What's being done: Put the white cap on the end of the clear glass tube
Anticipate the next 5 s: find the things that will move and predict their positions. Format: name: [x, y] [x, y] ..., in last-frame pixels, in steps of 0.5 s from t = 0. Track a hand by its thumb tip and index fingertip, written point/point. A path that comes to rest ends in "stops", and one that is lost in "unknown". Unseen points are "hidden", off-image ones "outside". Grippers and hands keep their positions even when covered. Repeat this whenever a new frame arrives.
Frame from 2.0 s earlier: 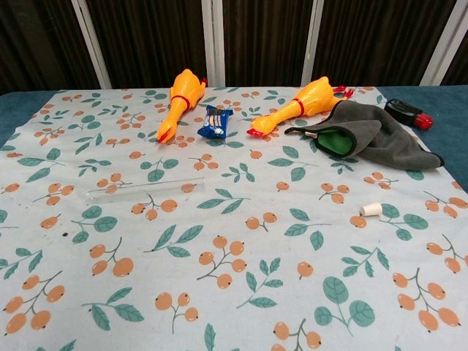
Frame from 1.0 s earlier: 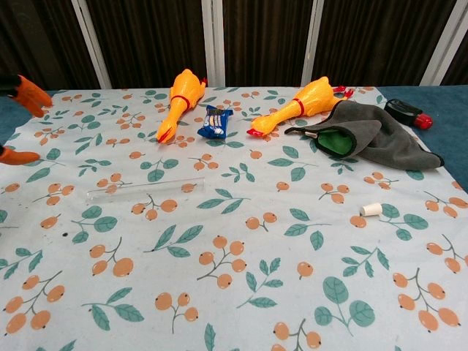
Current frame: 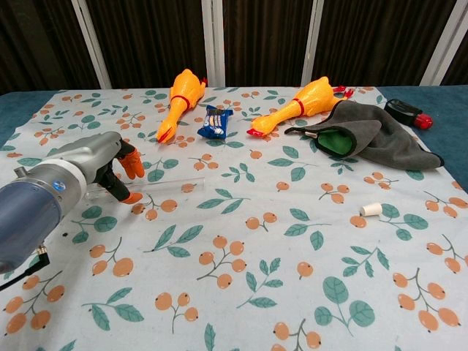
clear glass tube: [146, 190] [146, 190] [147, 189] [154, 180] [165, 152] [167, 132] [157, 111] [151, 106] [146, 106] [142, 103] [140, 105]
left hand: [141, 196]/[142, 175] [146, 196]/[146, 182] [149, 194]/[148, 183] [154, 185]/[155, 174] [163, 158]/[164, 147] [165, 138]/[165, 128] [152, 118]/[155, 108] [145, 114]/[149, 102] [140, 113]/[145, 102] [136, 110]/[140, 99] [135, 112]/[139, 102]
right hand: outside outside outside outside outside outside [435, 193]/[417, 154] [413, 214]/[396, 182] [399, 219]/[385, 192] [382, 221]/[374, 199] [379, 220]/[372, 202]

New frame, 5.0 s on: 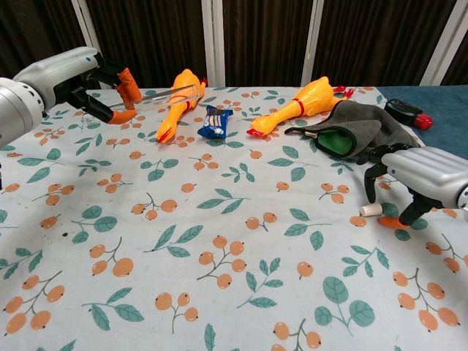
clear glass tube: [140, 105] [138, 105] [150, 106] [177, 107] [201, 108] [211, 108] [219, 116] [226, 116] [230, 118] [233, 121] [235, 123]
white cap: [371, 210] [372, 205] [378, 172] [382, 116] [356, 75] [317, 78] [306, 74] [303, 76] [301, 81] [299, 85] [296, 87]
left hand: [135, 112]/[139, 102] [134, 112]/[137, 101] [145, 113]/[148, 102] [173, 116]/[174, 105] [198, 116]/[197, 107] [206, 116]/[205, 106] [216, 124]/[215, 114] [223, 125]/[221, 116] [227, 127]/[225, 118] [230, 130]/[228, 120] [232, 131]/[230, 121]
right hand: [379, 220]/[372, 202] [376, 213]/[372, 197] [382, 180]/[380, 164] [385, 125]/[385, 108] [359, 85]/[360, 66] [322, 87]/[319, 69] [310, 84]/[308, 66] [308, 86]/[305, 68] [306, 91]/[304, 73] [303, 95]/[301, 77] [301, 97]/[298, 78]

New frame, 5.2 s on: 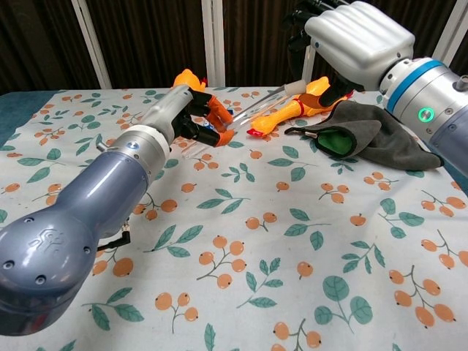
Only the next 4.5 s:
clear glass tube: [235, 123] [239, 127] [240, 127] [241, 126] [238, 126] [219, 141] [190, 170] [178, 185] [175, 193] [175, 193]
white cap: [295, 88] [296, 91] [296, 93] [297, 93] [299, 101] [281, 130] [249, 172] [237, 190] [233, 193] [233, 193]
left hand: [233, 132]/[231, 121] [237, 135]/[235, 126] [239, 135]/[237, 125] [241, 134]/[239, 124] [239, 132]/[237, 123] [219, 146]/[217, 136] [187, 174]/[188, 163] [160, 177]/[163, 161] [118, 159]/[123, 129] outside
right hand: [300, 98]/[297, 79] [301, 100]/[297, 81] [301, 102]/[296, 83] [301, 102]/[291, 78] [309, 105]/[287, 61] [328, 107]/[301, 53] [345, 102]/[318, 48] [364, 102]/[338, 42] [404, 105]/[383, 32] outside

